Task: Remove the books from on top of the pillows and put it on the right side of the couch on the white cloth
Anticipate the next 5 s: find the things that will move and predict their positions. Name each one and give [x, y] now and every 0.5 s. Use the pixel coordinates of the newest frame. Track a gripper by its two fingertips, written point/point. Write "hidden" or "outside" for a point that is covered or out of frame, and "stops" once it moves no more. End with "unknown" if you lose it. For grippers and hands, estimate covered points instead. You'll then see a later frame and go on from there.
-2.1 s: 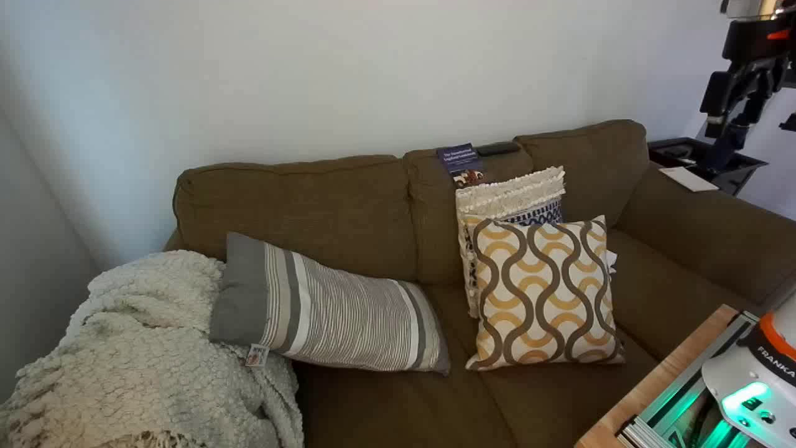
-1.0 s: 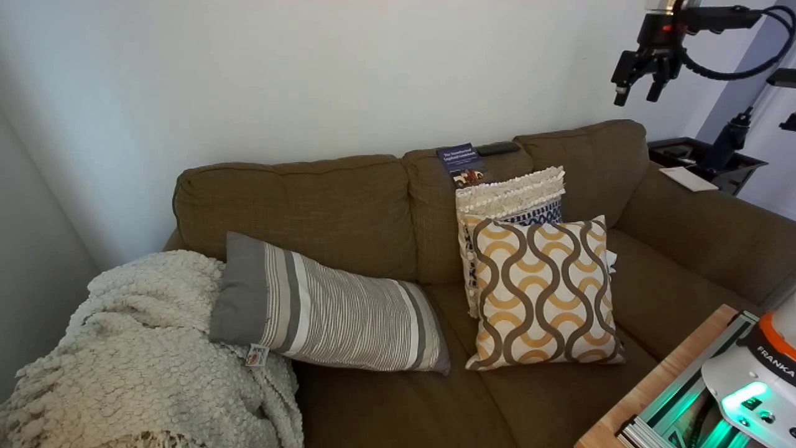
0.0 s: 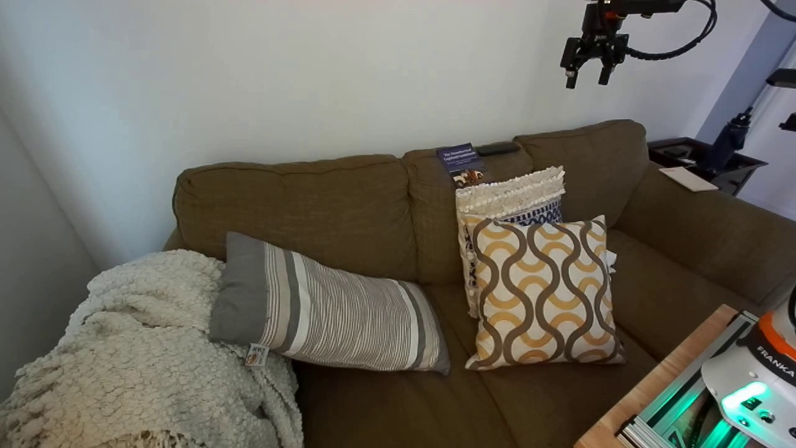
purple book: [463, 169] [463, 169] [463, 169] [463, 169] [463, 169] [463, 169] [465, 169] [470, 169] [474, 169] [478, 168] [481, 164]
gripper: [602, 85]/[572, 89] [548, 104]/[524, 117] [500, 135]/[479, 148] [492, 133]/[468, 143] [480, 159]/[456, 167] [476, 170]/[453, 179] [486, 170]/[462, 179] [502, 169]/[483, 179] [497, 170]/[484, 177] [487, 168]/[485, 169] [475, 156]/[473, 158]

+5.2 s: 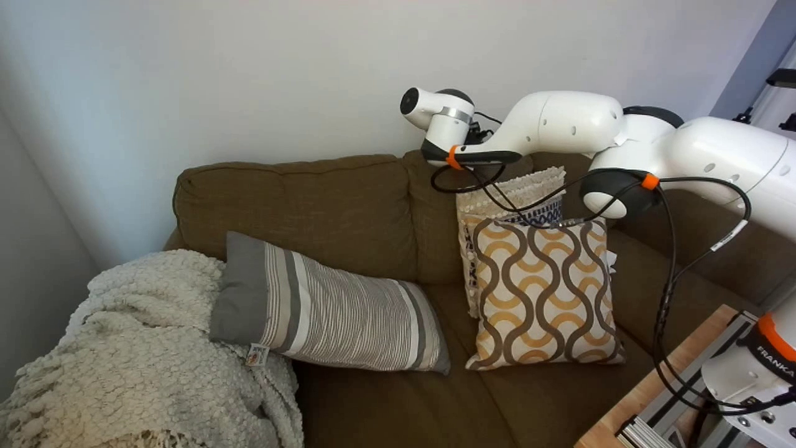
purple book: [483, 163] [490, 142] [495, 127] [493, 125] [507, 121] [533, 128] [567, 141] [591, 157] [601, 177] [631, 203] [645, 236]
gripper: [475, 142]/[472, 143] [498, 115]/[495, 116] [495, 117]/[492, 118] [494, 118]/[491, 119] [498, 115]/[495, 117] [563, 98]/[560, 100] [598, 112]/[595, 114] [606, 157]/[604, 158] [618, 169]/[615, 170] [642, 186]/[640, 188] [661, 219]/[659, 220]

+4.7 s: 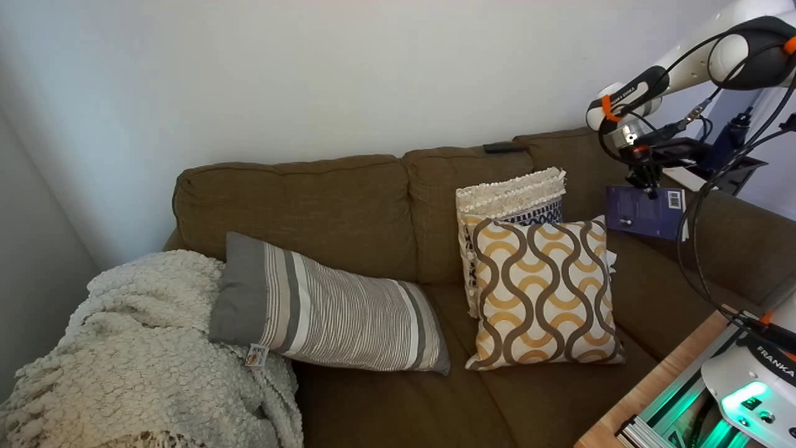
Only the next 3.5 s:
purple book: [645, 213] [644, 246] [643, 258] [629, 251] [614, 245] [623, 230] [606, 233] [587, 238]
gripper: [658, 196]/[656, 197] [657, 232]/[654, 233] [657, 244]/[655, 245] [635, 242]/[633, 243] [627, 235]/[626, 236] [641, 223]/[640, 225] [614, 218]/[612, 219] [604, 231]/[603, 231]

